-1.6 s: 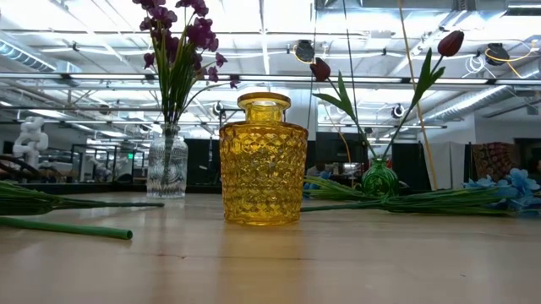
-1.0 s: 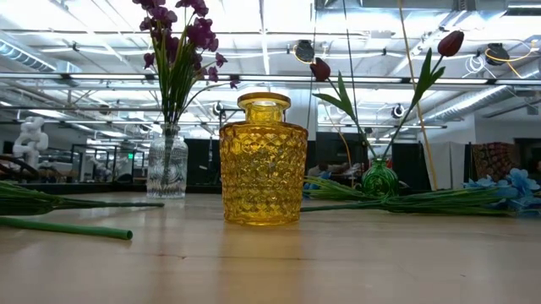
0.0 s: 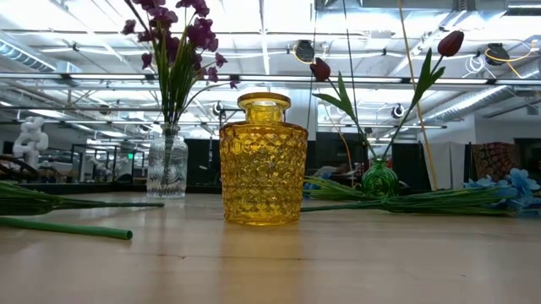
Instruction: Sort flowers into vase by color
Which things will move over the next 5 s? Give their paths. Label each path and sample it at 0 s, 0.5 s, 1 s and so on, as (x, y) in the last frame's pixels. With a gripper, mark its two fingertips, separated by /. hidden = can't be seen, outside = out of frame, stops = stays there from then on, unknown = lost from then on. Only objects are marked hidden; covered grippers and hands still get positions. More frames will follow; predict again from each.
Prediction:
purple flower bunch: (135, 10) hidden hidden (144, 8) (125, 16) (116, 26) (121, 30) (125, 30) (127, 32) (130, 34) (134, 40)
robot's left gripper: outside outside outside outside outside (119, 10)/(119, 9) (125, 17)/(125, 15) (126, 19)/(127, 18) (131, 23)/(132, 22) (137, 28)/(138, 26) (141, 39)/(141, 38)

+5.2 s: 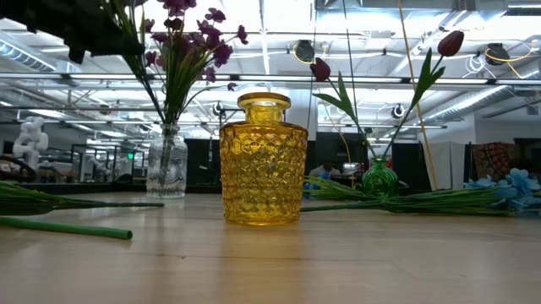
purple flower bunch: (137, 44) (146, 59) (152, 69) (149, 69) (147, 69) (150, 74) (155, 81) stops
robot's left gripper: (144, 50)/(145, 49) (151, 66)/(152, 65) (152, 73)/(159, 70) (147, 66)/(155, 61) (140, 60)/(145, 54) (146, 70)/(147, 70) (150, 83)/(152, 82) (145, 79)/(154, 75) (119, 78)/(118, 64) (125, 34)/outside (138, 34)/outside

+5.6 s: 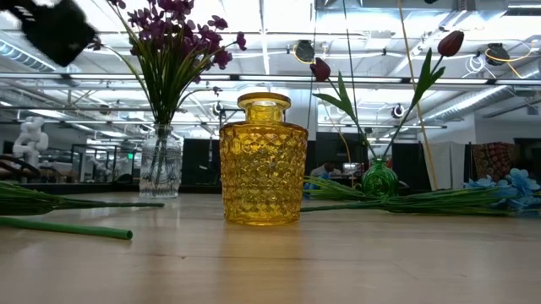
red tulip: (61, 227) (61, 227) (61, 227) (63, 216) hidden hidden hidden (131, 17) (149, 23) (156, 19) (178, 14)
blue flower bunch: (42, 201) (42, 201) (42, 201) (47, 195) (69, 190) (103, 186) (117, 183) stops
robot's left gripper: (96, 32)/outside outside outside outside outside outside (18, 2)/outside (150, 21)/(149, 20) (168, 28)/(168, 27) (181, 22)/(180, 21) (183, 26)/(181, 23)
robot's right gripper: outside outside outside outside outside outside outside outside outside/(263, 13) (258, 28)/(263, 34) (260, 32)/(260, 32)

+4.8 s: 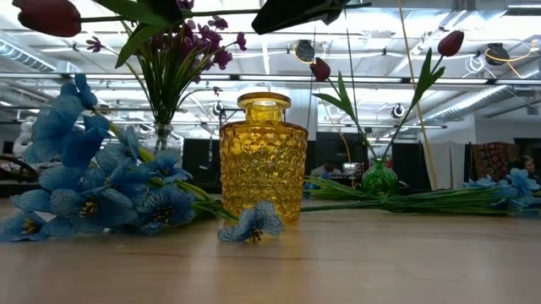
red tulip: (161, 17) (205, 10) (249, 4) hidden hidden hidden hidden hidden hidden (406, 25) (400, 31)
robot's left gripper: (181, 24)/(181, 22) (193, 23)/(186, 11) outside outside outside outside outside outside outside outside outside
robot's right gripper: (260, 30)/(261, 32) (271, 38)/(271, 38) outside outside outside outside outside outside outside outside outside

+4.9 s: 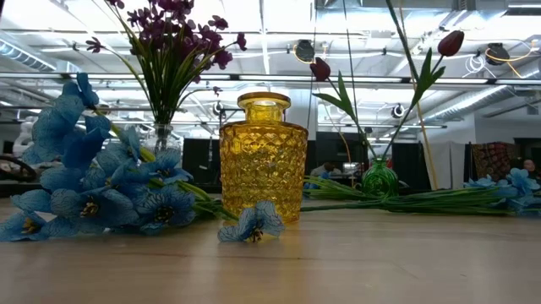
red tulip: (400, 30) (402, 31) (413, 23) hidden (366, 34) (372, 44) (375, 51) (375, 54) (372, 65) (369, 75) (368, 77)
robot's right gripper: outside outside outside outside (353, 4)/(353, 4) (365, 37)/(366, 37) (366, 34)/(366, 34) (365, 41)/(365, 41) (362, 55)/(362, 56) (358, 66)/(359, 67) (358, 68)/(362, 71)

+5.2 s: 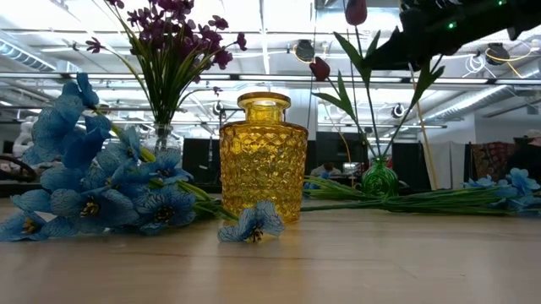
red tulip: (368, 78) (367, 83) (366, 89) stops
blue flower bunch: (452, 199) (452, 199) (452, 199) (452, 199) (452, 199) (452, 199) (452, 201) (465, 172) (482, 135) (478, 112) (461, 98)
robot's left gripper: outside outside outside outside outside outside outside outside (316, 19)/outside (381, 30)/outside (398, 81)/(433, 61)
robot's right gripper: (361, 64)/(365, 69) (377, 65)/(379, 70) (402, 16)/(398, 32) (434, 55)/(429, 72) (479, 82)/(468, 99) (488, 107)/(476, 119) (461, 188)/(449, 180) (455, 207)/(450, 202) (490, 171)/(490, 171) (486, 68)/(486, 68) (491, 68)/(491, 69)

